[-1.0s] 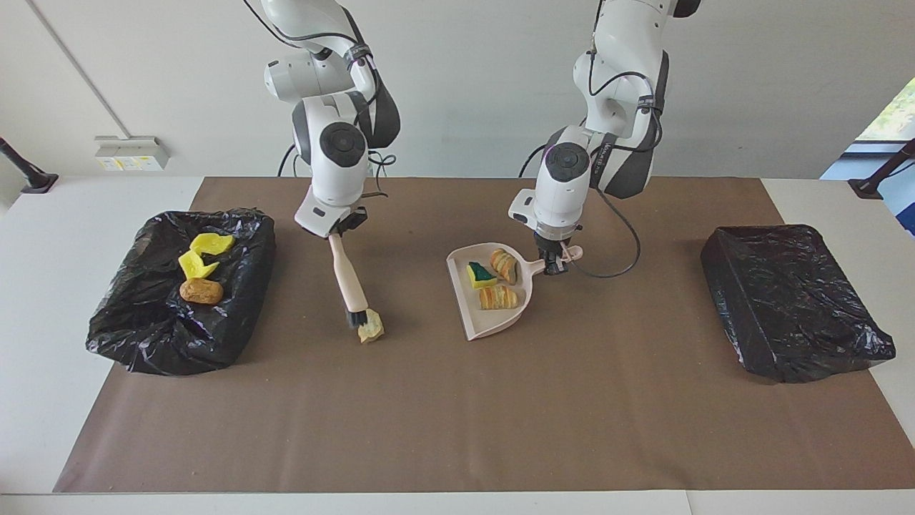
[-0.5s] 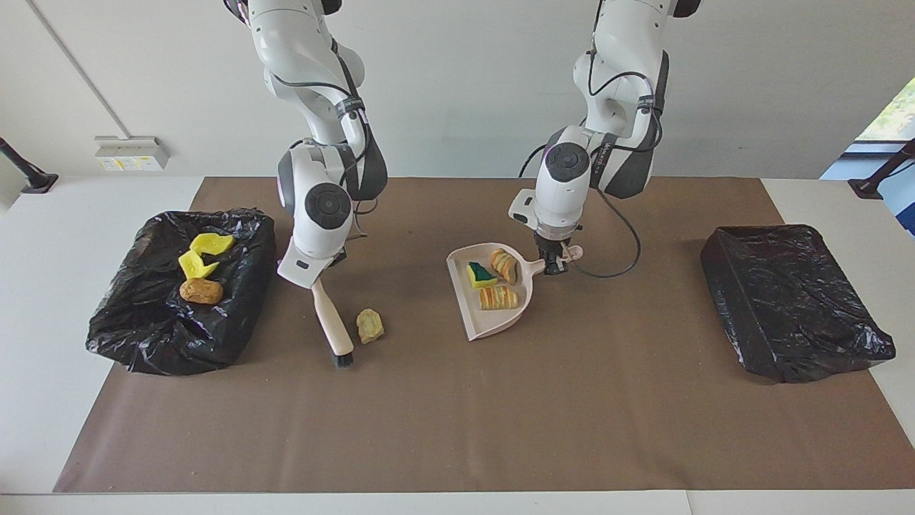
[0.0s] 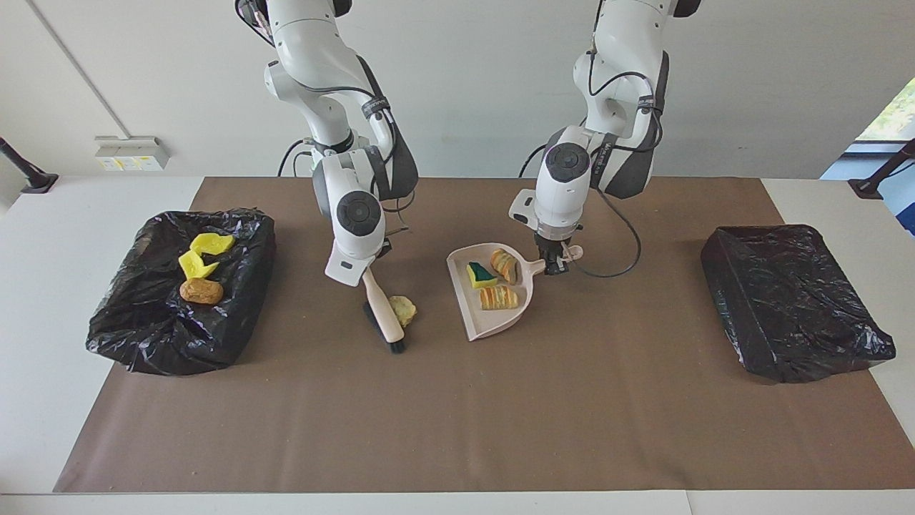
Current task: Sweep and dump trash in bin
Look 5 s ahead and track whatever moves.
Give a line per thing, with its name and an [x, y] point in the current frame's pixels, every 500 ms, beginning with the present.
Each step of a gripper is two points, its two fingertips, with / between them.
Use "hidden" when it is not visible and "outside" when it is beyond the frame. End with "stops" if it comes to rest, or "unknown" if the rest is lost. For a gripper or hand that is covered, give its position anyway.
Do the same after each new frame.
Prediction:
beige hand brush: [382, 308] [410, 259] [434, 225] [443, 209] [445, 199] stops
pink dustpan: [496, 288] [497, 288] [499, 291] [539, 288] [622, 274] [720, 262] [818, 250] [859, 238] [875, 228] [853, 244] [747, 280]
small pale bread chunk: [402, 310] [446, 292] [474, 282] [512, 278] [591, 264] [685, 254] [772, 244] [761, 246] [746, 252] [744, 254] hidden
green and yellow sponge: [482, 275] [489, 272] [495, 272] [533, 267] [613, 253] [707, 241] [794, 228] [785, 237] [771, 250] [765, 253] hidden
golden croissant: [503, 266] [507, 267] [510, 269] [551, 266] [635, 251] [731, 236] [818, 221] [812, 221] [762, 237] [745, 243] hidden
striped bread roll: [497, 298] [502, 298] [506, 299] [548, 297] [634, 284] [737, 270] [826, 254] [827, 248] [800, 250] [789, 250] [788, 250]
robot's left gripper: [544, 262]/[549, 272] [544, 262]/[549, 272] [548, 267]/[552, 277] [594, 265]/[599, 276] [700, 242]/[708, 254] [817, 221]/[829, 232] [905, 196]/outside outside outside outside [785, 231]/[799, 242]
robot's right gripper: [427, 233]/[436, 230] [432, 210]/[442, 208] [443, 181]/[453, 181] [437, 168]/[446, 168] [438, 168]/[447, 168] [437, 174]/[451, 174] [431, 184]/[465, 183] [400, 207]/[439, 207] [313, 228]/[357, 227] [264, 204]/[311, 207] [233, 160]/[280, 168]

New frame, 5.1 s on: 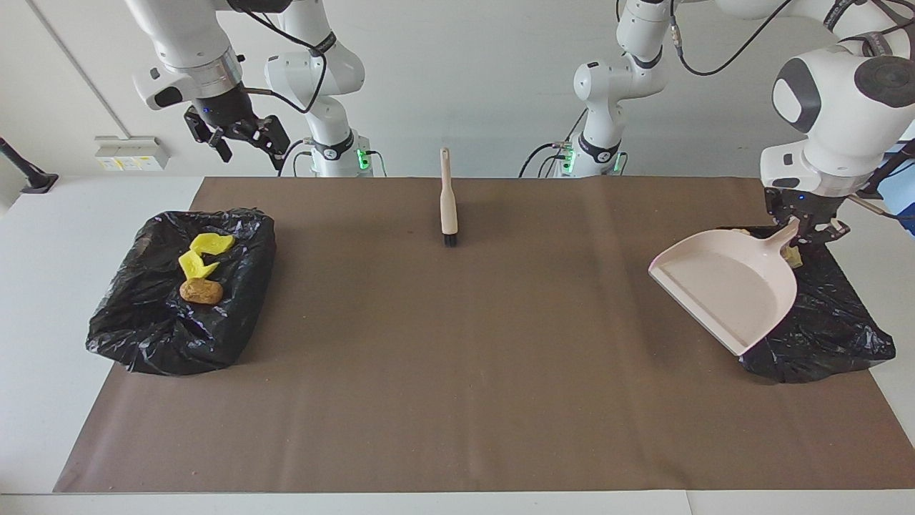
pink dustpan: [728, 286] [681, 302] [579, 327] [505, 340] [478, 353] [458, 362] stops
robot's left gripper: [768, 236]/[782, 246] [659, 257]/[672, 265] [553, 265]/[566, 270] [510, 277]/[524, 280] [482, 286]/[495, 287] [450, 305]/[463, 306] [450, 308]/[467, 309] [473, 290]/[505, 297] [559, 244]/[606, 257] [652, 184]/[706, 197] [673, 162]/[729, 173]
robot's right gripper: [229, 158]/[277, 165] [224, 154]/[274, 157] [210, 165]/[263, 164] stops

